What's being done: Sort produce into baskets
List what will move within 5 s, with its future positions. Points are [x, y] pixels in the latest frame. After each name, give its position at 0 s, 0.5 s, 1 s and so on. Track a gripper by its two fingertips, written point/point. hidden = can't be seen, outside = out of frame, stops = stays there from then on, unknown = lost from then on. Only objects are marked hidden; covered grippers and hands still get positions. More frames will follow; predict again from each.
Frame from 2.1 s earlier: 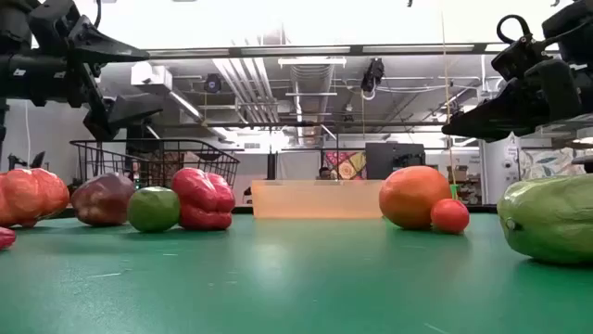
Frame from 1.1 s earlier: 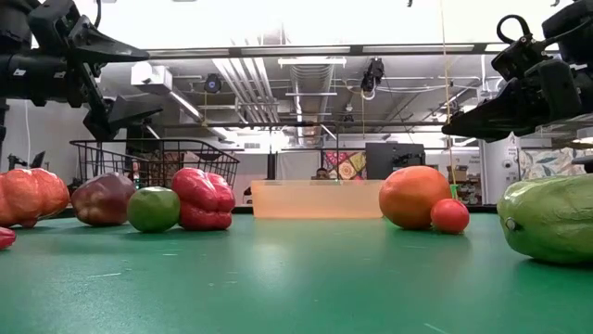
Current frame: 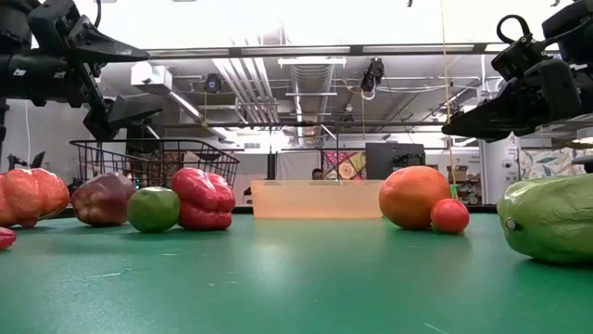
robot's left gripper: [160, 103]/[146, 57] [160, 103]/[146, 57] [161, 98]/[155, 52] [161, 96]/[157, 49] [164, 111]/[167, 66] [172, 79]/[165, 25] [156, 69]/[162, 31] [83, 118]/[82, 117] [76, 136]/[76, 136] [90, 142]/[90, 142] [95, 122]/[95, 122]
robot's right gripper: [451, 129]/[443, 135] [451, 129]/[443, 134] [447, 115]/[442, 130] [443, 102]/[438, 116] [440, 106]/[437, 120] [432, 71]/[428, 89] [420, 73]/[421, 86] [405, 75]/[407, 86] [386, 56]/[388, 66] [382, 64]/[386, 71] [387, 73]/[390, 80]

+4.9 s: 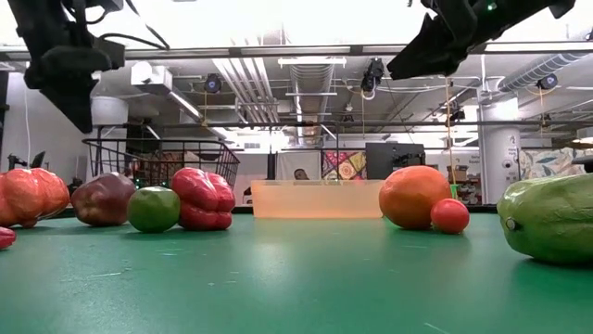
orange: [415, 198] [415, 198] [415, 198] [415, 198] [415, 198] [413, 197] [393, 169] [315, 64] [296, 65] [291, 74] [290, 85]
robot's left gripper: [89, 130]/[89, 130] [193, 45]/[193, 45] [209, 61]/[208, 59] [214, 70]/[212, 57] [219, 73]/[218, 60] [221, 72]/[220, 58] [221, 71]/[221, 56] [241, 51]/[233, 26] [237, 38]/[233, 15] [190, 63]/[199, 51] [182, 55]/[194, 43]
robot's right gripper: [387, 72]/[390, 79] [382, 87]/[384, 95] [402, 110]/[403, 114] [427, 151]/[418, 150] [422, 181]/[408, 173] [416, 196]/[406, 187] [392, 161]/[387, 159] [316, 49]/[320, 67] [292, 50]/[302, 63] [291, 83]/[300, 89] [292, 86]/[300, 93]

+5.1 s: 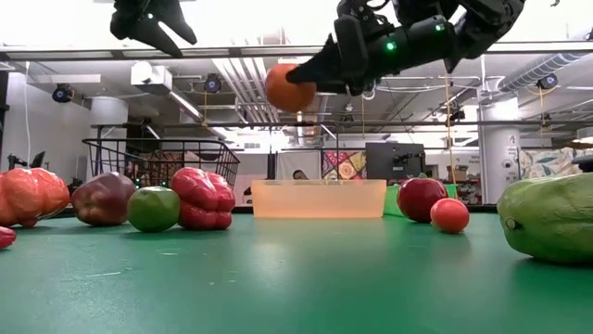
orange: [290, 87] [227, 77] [198, 124] [200, 129] [181, 178] [169, 196] stops
green lime: [154, 210] [154, 210] [154, 210] [154, 210] [154, 210] [154, 210] [154, 210] [154, 210] [154, 210] [153, 210] [151, 191]
robot's left gripper: [182, 55]/[194, 43] [161, 28]/[175, 20] [141, 33]/[153, 27] [143, 43]/[156, 36] [145, 45]/[157, 37] [158, 58]/[167, 46] [160, 78]/[153, 65] [155, 131]/[130, 132] [151, 180]/[126, 194] [163, 199]/[146, 216] [155, 204]/[143, 216]
robot's right gripper: [289, 78]/[297, 86] [224, 56]/[238, 66] [192, 115]/[209, 120] [194, 118]/[211, 123] [196, 116]/[213, 120] [262, 60]/[270, 71] [331, 19]/[332, 46] [352, 11]/[349, 40] [354, 14]/[351, 44] stops

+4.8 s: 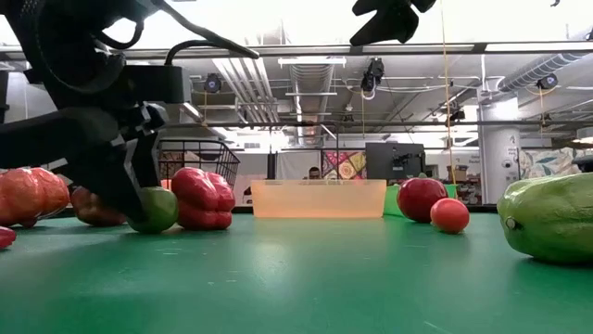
green lime: [152, 210] [149, 163] [177, 57] [176, 90] [173, 128] [159, 172] [143, 204] [148, 204] stops
robot's left gripper: [157, 203]/[144, 217] [154, 153]/[142, 159] [180, 49]/[181, 47] [174, 95]/[181, 97] [171, 139]/[176, 142] [172, 150]/[179, 155] [183, 124]/[194, 127] [203, 64]/[211, 58] [206, 57]/[215, 56] [201, 64]/[210, 64] [199, 65]/[208, 66]
robot's right gripper: [354, 16]/[351, 44] [354, 17]/[351, 45] [354, 17]/[352, 45] [355, 19]/[353, 47] [362, 30]/[361, 57] [362, 30]/[361, 57] [365, 34]/[366, 62] [390, 57]/[402, 83] [425, 83]/[444, 102] [513, 103]/[534, 109] outside

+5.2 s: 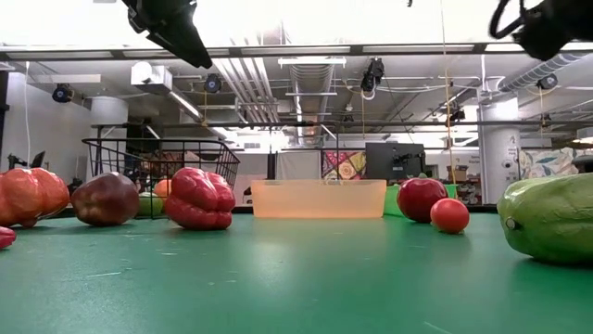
yellow onion: hidden hidden hidden hidden hidden hidden hidden [406, 80] [359, 109] [339, 141] [345, 170]
robot's left gripper: [199, 65]/[208, 66] [198, 65]/[207, 67] [196, 67]/[205, 68] [195, 68]/[204, 69] [195, 68]/[204, 69] [195, 68]/[204, 69] [186, 69]/[194, 68] [146, 83]/[147, 77] [118, 91]/[115, 88] [150, 71]/[144, 78] [161, 66]/[162, 73]
robot's right gripper: outside outside outside outside outside outside [559, 103]/[589, 123] [409, 70]/[426, 90] [345, 108]/[361, 115] [327, 138]/[344, 143] [333, 167]/[350, 169]

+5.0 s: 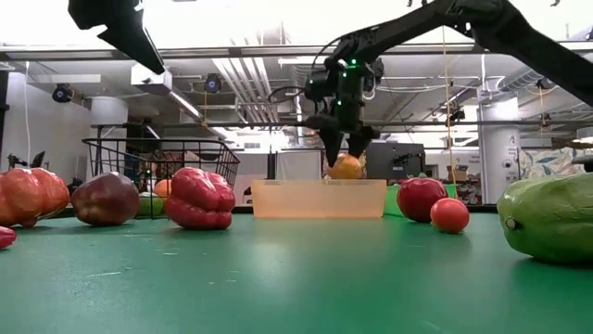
yellow onion: [345, 170] [345, 185] [345, 188] [343, 200] stops
red bell pepper: [200, 199] [200, 199] [200, 199] [200, 199] [200, 199] [200, 199] [200, 199] [206, 187] [222, 160] [265, 116] [292, 131]
robot's left gripper: [161, 66]/[162, 73] [161, 72]/[164, 79] [159, 81]/[160, 87] [184, 92]/[174, 98] [223, 120]/[199, 125] [228, 142]/[195, 149] [238, 159]/[188, 165] [231, 197]/[181, 203] [225, 205]/[183, 209] [289, 115]/[267, 118] [316, 108]/[317, 113]
robot's right gripper: [333, 167]/[350, 169] [333, 182]/[350, 182] [332, 186]/[351, 186] [329, 161]/[349, 163] [329, 91]/[345, 100] [355, 58]/[370, 71] [371, 77]/[386, 89] [372, 78]/[388, 90] [371, 77]/[387, 89] [374, 78]/[389, 90] [386, 76]/[402, 85]

